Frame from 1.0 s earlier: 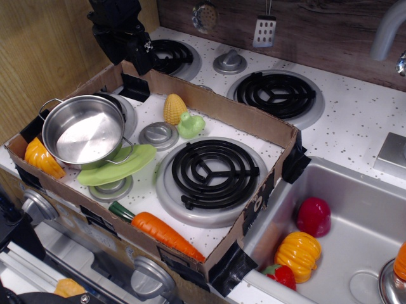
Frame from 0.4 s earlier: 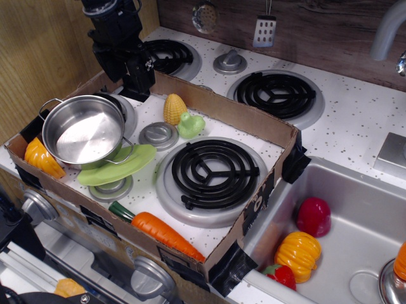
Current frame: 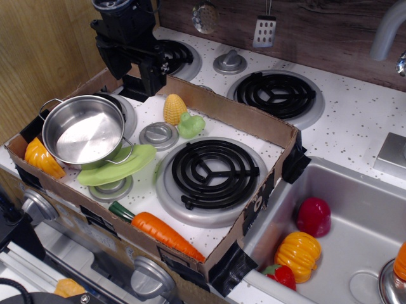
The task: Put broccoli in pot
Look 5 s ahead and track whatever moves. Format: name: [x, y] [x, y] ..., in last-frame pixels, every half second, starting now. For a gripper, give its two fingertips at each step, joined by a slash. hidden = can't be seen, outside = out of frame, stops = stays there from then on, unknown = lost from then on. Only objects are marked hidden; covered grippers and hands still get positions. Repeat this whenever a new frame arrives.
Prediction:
green toy broccoli: [190, 125] [190, 125] [190, 125] [190, 125] [190, 125] [190, 125] [190, 125] [190, 126] [190, 127] [182, 107] [150, 80]
black robot gripper: [118, 79]/[152, 95] [138, 95]/[177, 107] [155, 87]/[198, 94] [159, 99]/[201, 103] [157, 118]/[199, 122] [163, 117]/[205, 120] [173, 118]/[213, 120] [174, 124]/[210, 125] [178, 125]/[192, 127] [171, 105]/[184, 106] [140, 75]/[153, 78]

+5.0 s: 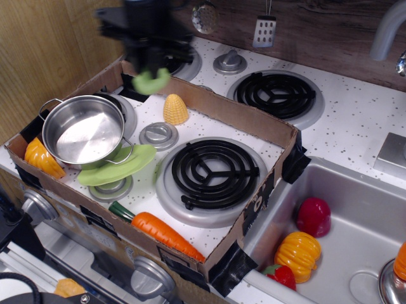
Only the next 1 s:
green toy broccoli: [150, 80] [104, 104] [92, 123]
black robot gripper: [140, 75]/[153, 78] [87, 96]/[105, 101] [68, 112]/[89, 120]

